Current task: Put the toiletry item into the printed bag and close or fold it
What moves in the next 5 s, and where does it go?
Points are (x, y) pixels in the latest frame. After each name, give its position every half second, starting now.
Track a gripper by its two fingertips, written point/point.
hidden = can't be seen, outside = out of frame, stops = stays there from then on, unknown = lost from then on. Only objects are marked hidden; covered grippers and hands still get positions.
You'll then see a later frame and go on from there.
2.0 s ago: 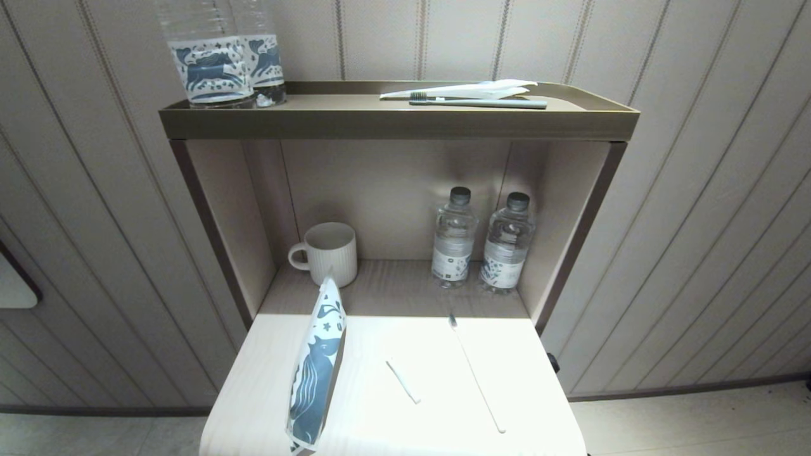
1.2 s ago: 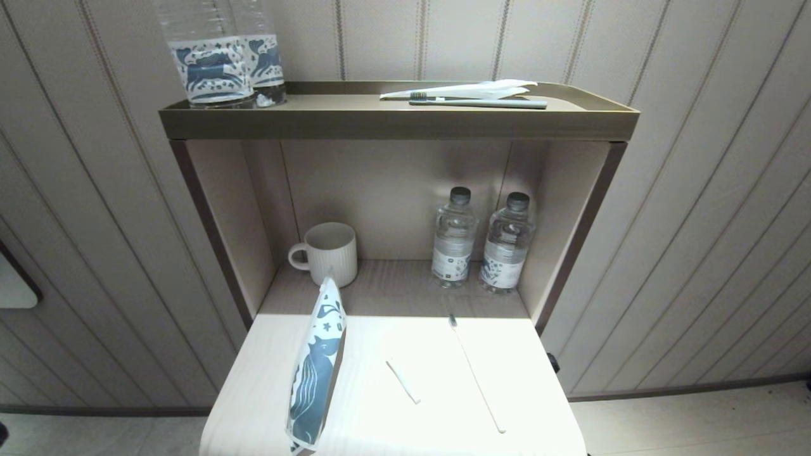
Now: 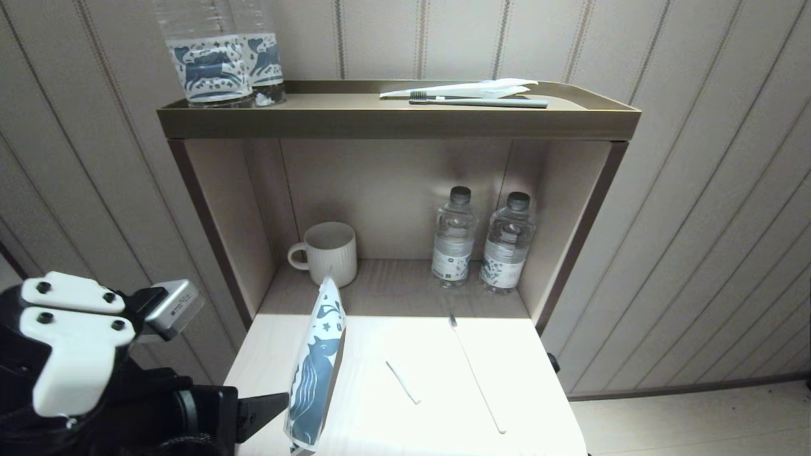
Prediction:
blue and white whale-print bag: (317, 369) (317, 369) (317, 369) (317, 369) (320, 363) (313, 359) (287, 358) (284, 396) (365, 414) (418, 414) (431, 417)
robot's left gripper: (228, 397)/(288, 402) (246, 382)/(318, 383) (279, 389)/(354, 391) (274, 387)/(350, 389) (305, 383)/(318, 383) (310, 379)/(313, 379) (270, 354)/(273, 355) (221, 445)/(223, 449) (303, 433)/(305, 438) (372, 410)/(373, 415) (365, 399)/(365, 404)
robot's right gripper: outside outside outside outside outside outside outside outside outside outside (626, 376)/(626, 372)

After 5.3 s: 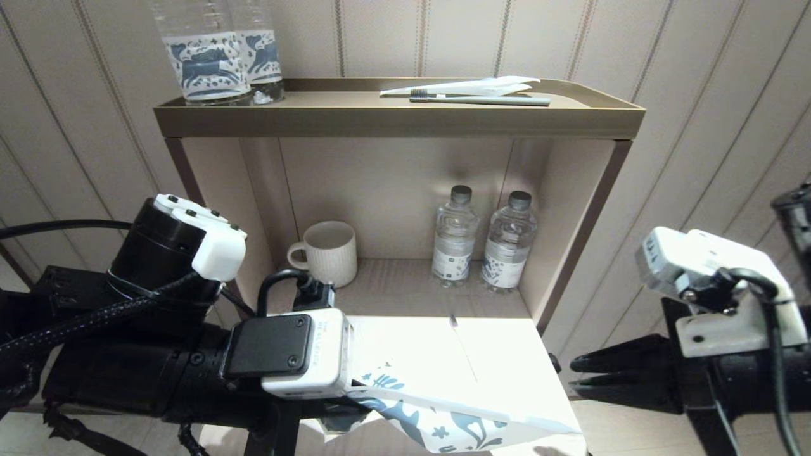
blue and white whale-print bag: (437, 418) (439, 398) (438, 392) (439, 391) (435, 388) (428, 383) (422, 378) (424, 367) stops
robot's left gripper: (372, 401)/(371, 405) (373, 387)/(373, 391) (374, 380)/(374, 384) (377, 381)/(377, 385) (380, 380)/(380, 385) (385, 384)/(385, 388) (366, 380)/(366, 383) (369, 362)/(369, 365) (372, 366)/(372, 369) (375, 369)/(375, 372) (386, 390)/(386, 394)
robot's right gripper: (568, 381)/(570, 365) (568, 430)/(569, 359) outside/(577, 381) outside/(516, 371) (479, 420)/(487, 340) (474, 392)/(489, 325) (479, 385)/(494, 321) (483, 378)/(496, 318) (470, 361)/(487, 309) (471, 353)/(483, 318) (478, 336)/(478, 334)

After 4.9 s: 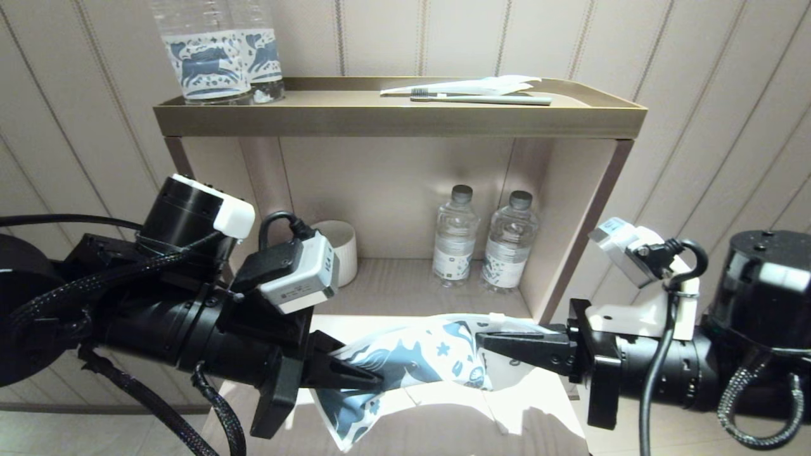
robot's left gripper: (380, 378)/(381, 382) (392, 395)/(392, 399) (382, 337)/(386, 398) (386, 262)/(401, 349) (450, 265)/(482, 357) (466, 277)/(502, 361) (477, 279)/(517, 364) (485, 296)/(506, 340) (492, 321)/(493, 322) (484, 293)/(485, 295) (471, 312)/(475, 320)
robot's right gripper: (478, 336)/(478, 334) (478, 338)/(479, 336) (481, 337)/(481, 335) (481, 346)/(481, 343) (480, 354)/(480, 352) (481, 356)/(481, 354) (480, 356)/(481, 354) (480, 357)/(481, 355) (481, 358)/(481, 356) (481, 357)/(481, 354) (481, 347)/(481, 344)

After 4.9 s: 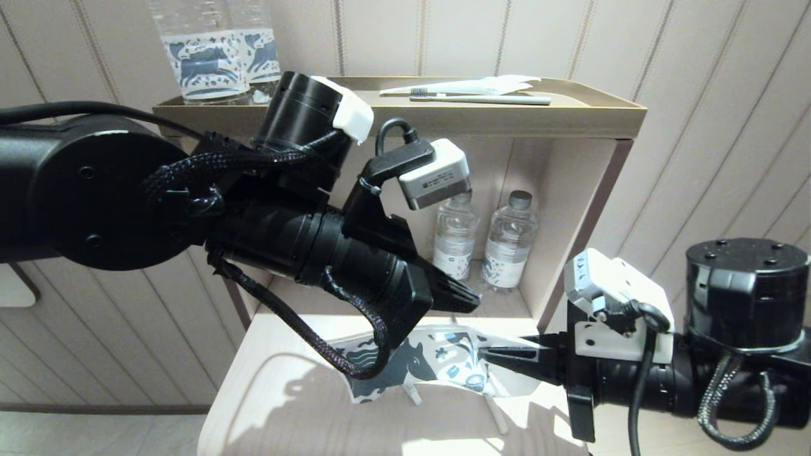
robot's left gripper: (476, 306)/(476, 308) (465, 302)/(484, 350) (467, 293)/(495, 366) (467, 292)/(500, 373) (476, 316)/(489, 350) (486, 333)/(487, 337) (473, 331)/(475, 335) (450, 339)/(451, 343) (431, 346)/(432, 349) (400, 353)/(401, 357) (378, 366)/(379, 370)
robot's right gripper: (481, 351)/(482, 348) (477, 344)/(478, 341) (472, 343)/(473, 340) (470, 339)/(470, 336) (469, 337)/(470, 334) (470, 333)/(471, 331) (472, 334)/(472, 332) (474, 335)/(475, 332) (475, 333)/(476, 330) stops

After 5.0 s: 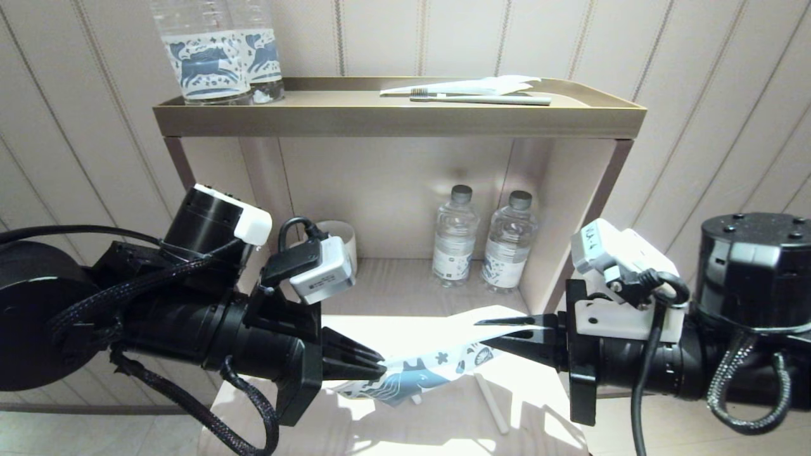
blue and white whale-print bag: (430, 360) (428, 362) (430, 358) (429, 361) (433, 365) (432, 359) (424, 350) (422, 346) (422, 333) (421, 341) (421, 341)
robot's left gripper: (378, 366)/(379, 370) (369, 371)/(370, 375) (373, 362)/(374, 366) (364, 371)/(365, 375) (354, 380)/(355, 384) (356, 359)/(362, 391) (356, 345)/(366, 416) (353, 329)/(364, 412) (347, 310)/(358, 391) stops
robot's right gripper: (477, 328)/(478, 325) (478, 327)/(479, 324) (477, 328)/(478, 325) (478, 328)/(479, 325) (479, 327)/(480, 324) (477, 328)/(478, 325) (478, 324)/(479, 321) (477, 326)/(478, 323) (485, 313)/(485, 310) (486, 319)/(487, 316) (486, 321)/(487, 318)

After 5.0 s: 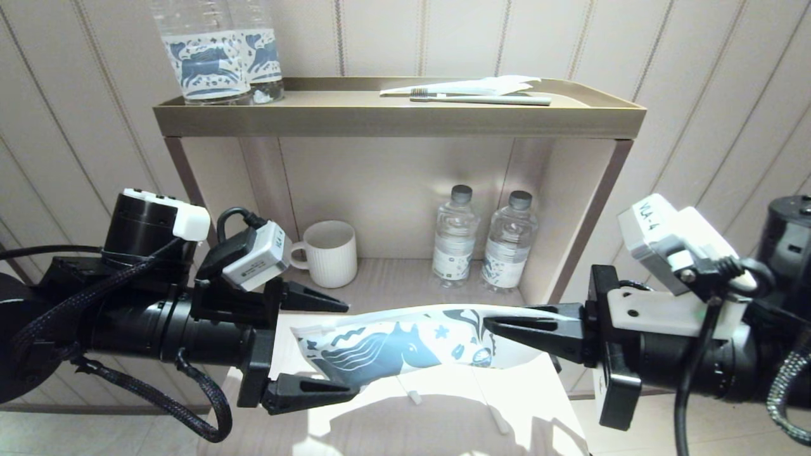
blue and white whale-print bag: (421, 341) (423, 339) (417, 340) (420, 350) (415, 339) (402, 319) (389, 299) (378, 282) stops
robot's left gripper: (348, 311)/(358, 393) (350, 326)/(356, 371) (353, 356)/(353, 358) (352, 356)/(352, 358) (349, 350)/(350, 352) (333, 320)/(333, 322) (327, 311)/(328, 312) (323, 302)/(324, 304) stops
robot's right gripper: (486, 321)/(487, 318) (485, 325)/(485, 322) (481, 330)/(482, 327) (482, 351)/(482, 348) (481, 361)/(494, 313) (500, 335)/(523, 281) (525, 330)/(527, 322) (517, 354)/(526, 338) (490, 391)/(516, 348) (480, 415)/(510, 361) (476, 420)/(508, 362)

